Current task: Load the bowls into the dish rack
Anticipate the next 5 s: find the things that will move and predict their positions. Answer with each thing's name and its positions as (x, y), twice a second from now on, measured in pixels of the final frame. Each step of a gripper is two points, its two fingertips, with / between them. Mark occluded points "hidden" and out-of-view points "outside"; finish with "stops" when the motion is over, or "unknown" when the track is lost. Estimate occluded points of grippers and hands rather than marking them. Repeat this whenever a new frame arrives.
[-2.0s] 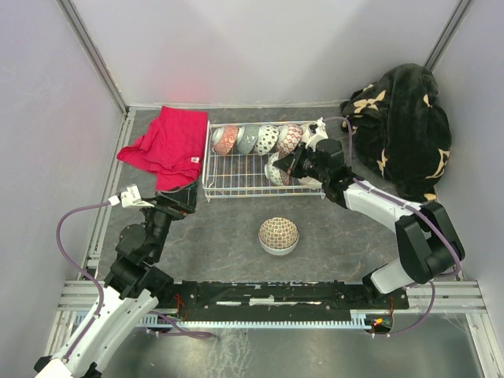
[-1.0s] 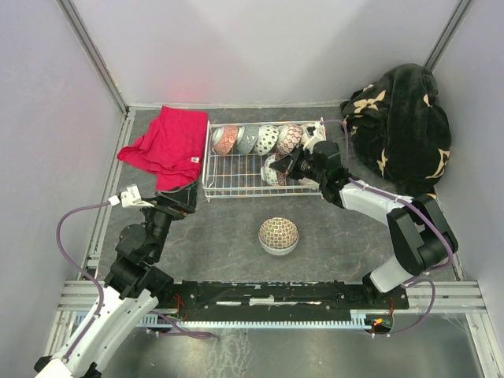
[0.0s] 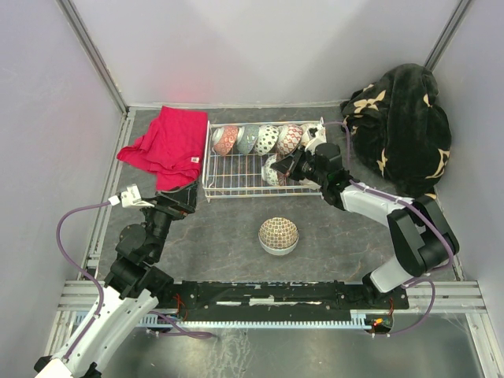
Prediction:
green-patterned white bowl with red interior: (275, 170) (280, 170) (289, 171) (284, 172) (277, 172) (277, 172) (277, 172) (279, 172) (282, 172) (284, 172) (277, 172)
robot's right gripper: (273, 166)/(273, 166) (278, 166)/(278, 166) (291, 168)/(291, 168) (284, 169)/(284, 169) (275, 169)/(275, 169) (276, 171)/(276, 171) (276, 172)/(276, 172) (278, 174)/(278, 174) (283, 177)/(284, 177) (290, 183)/(291, 183) (295, 190)/(299, 190)

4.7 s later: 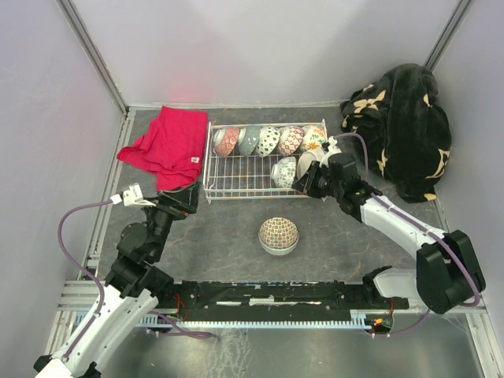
green-patterned white bowl with red interior: (285, 172) (273, 171) (264, 170) hidden (266, 169) hidden hidden (277, 171) (283, 170) (279, 170) (277, 171)
robot's right gripper: (292, 186)/(295, 187) (294, 190)/(300, 191) (264, 186)/(274, 184) (248, 190)/(259, 184) (245, 185)/(256, 178) (250, 180)/(250, 180) (249, 179)/(249, 179) (259, 174)/(259, 174) (278, 169)/(278, 169) stops

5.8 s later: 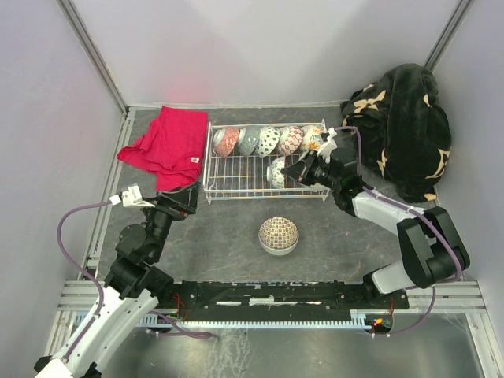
green-patterned white bowl with red interior: (278, 172) (281, 172) (284, 172) (290, 172) (289, 173) (288, 173) (290, 174) stops
robot's right gripper: (282, 172)/(282, 172) (287, 175)/(287, 175) (292, 178)/(292, 178) (295, 185)/(295, 185) (297, 185)/(297, 185) (297, 185)/(298, 185) (299, 184)/(301, 185) (302, 191)/(306, 192) (296, 189)/(310, 190) (294, 190)/(310, 191) (277, 207)/(289, 203)

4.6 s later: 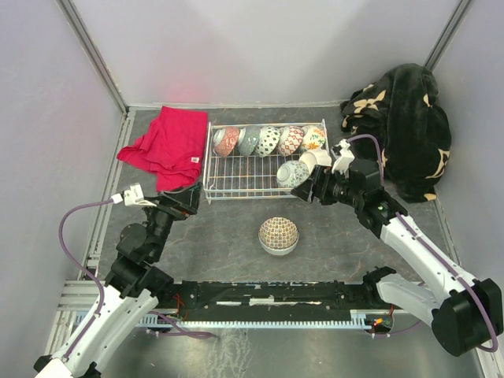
robot's right gripper: (292, 192)/(307, 191) (265, 220)/(275, 213) (259, 244)/(267, 235) (264, 243)/(264, 243) (263, 241)/(263, 241) (264, 240)/(264, 240) (260, 246)/(260, 246) stops

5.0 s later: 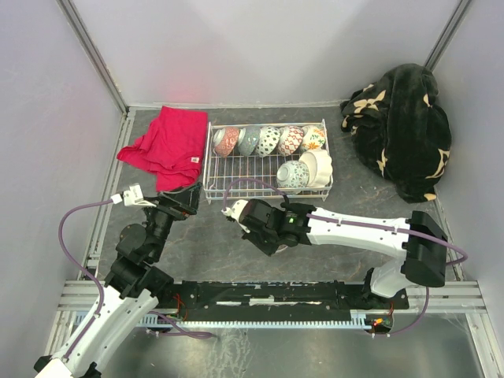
brown lattice-patterned bowl: (275, 233) (275, 233) (275, 233) hidden hidden hidden (271, 235) (271, 235) (271, 235) (270, 233) (267, 216)
robot's right gripper: (262, 247)/(262, 247) (258, 248)/(262, 241) (260, 249)/(262, 246) (261, 247)/(261, 247) (261, 242)/(261, 242) (263, 234)/(263, 234) (259, 236)/(259, 236) (256, 238)/(259, 236) (254, 242)/(259, 237) (257, 242)/(257, 242) (255, 231)/(255, 231)

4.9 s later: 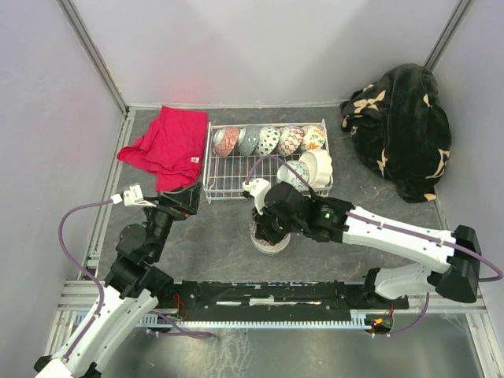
brown lattice-patterned bowl: (269, 226) (262, 186) (255, 161) (251, 162) (250, 165) (250, 167) (250, 168) (251, 168) (252, 171) (256, 173) (260, 174)
robot's right gripper: (257, 234)/(257, 234) (245, 199)/(245, 199) (248, 151)/(248, 151) (248, 160)/(248, 160) (249, 159)/(249, 159) (250, 162)/(250, 162) (249, 162)/(249, 162) (252, 162)/(252, 162) (254, 165)/(254, 165) (262, 168)/(262, 168) (271, 170)/(271, 170)

